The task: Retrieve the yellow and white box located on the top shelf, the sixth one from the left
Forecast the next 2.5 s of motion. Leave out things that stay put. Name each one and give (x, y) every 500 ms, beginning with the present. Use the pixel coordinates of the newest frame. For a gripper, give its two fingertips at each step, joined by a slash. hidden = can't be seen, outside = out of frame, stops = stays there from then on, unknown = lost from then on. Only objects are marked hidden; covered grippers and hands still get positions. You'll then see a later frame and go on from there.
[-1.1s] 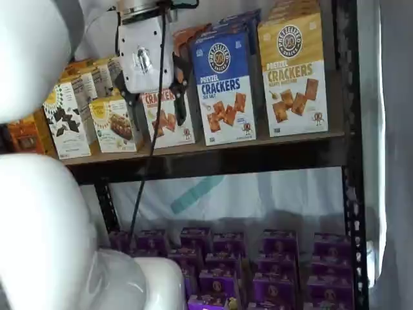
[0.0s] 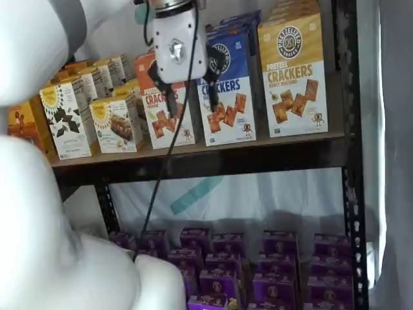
gripper: (174, 113)/(211, 109) (198, 103)/(236, 99) (221, 97)/(260, 90) (236, 93)/(275, 85) (241, 92)/(281, 85) (245, 90)/(285, 82)

